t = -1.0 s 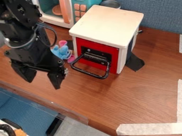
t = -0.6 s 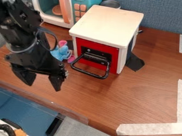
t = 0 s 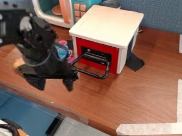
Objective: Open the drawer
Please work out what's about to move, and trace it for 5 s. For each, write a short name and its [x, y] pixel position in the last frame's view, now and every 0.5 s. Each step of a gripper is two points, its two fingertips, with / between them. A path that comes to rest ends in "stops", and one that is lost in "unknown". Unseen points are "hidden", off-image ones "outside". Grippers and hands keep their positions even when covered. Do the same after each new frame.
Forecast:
red-fronted wooden drawer: [104, 43] [104, 43] [104, 43] [104, 43] [104, 43] [104, 43] [104, 43] [102, 46] [99, 51] [96, 56] [93, 60]
black robot gripper: [42, 90]/[70, 91] [58, 87]/[85, 82] [64, 85]/[87, 75] [69, 82]/[89, 68] [72, 81]/[90, 67] [75, 81]/[89, 70] [80, 80]/[87, 74] [76, 84]/[83, 78] [72, 89]/[79, 83] [69, 96]/[75, 90] [65, 103]/[72, 96]

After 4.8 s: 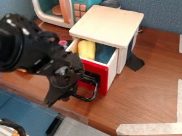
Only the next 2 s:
red-fronted wooden drawer: [94, 59] [92, 62] [91, 65] [89, 67] [89, 68]
black robot gripper: [66, 101]/[73, 95] [64, 105]/[70, 98] [61, 108]/[68, 101] [58, 111]/[67, 104] [55, 118]/[72, 103]

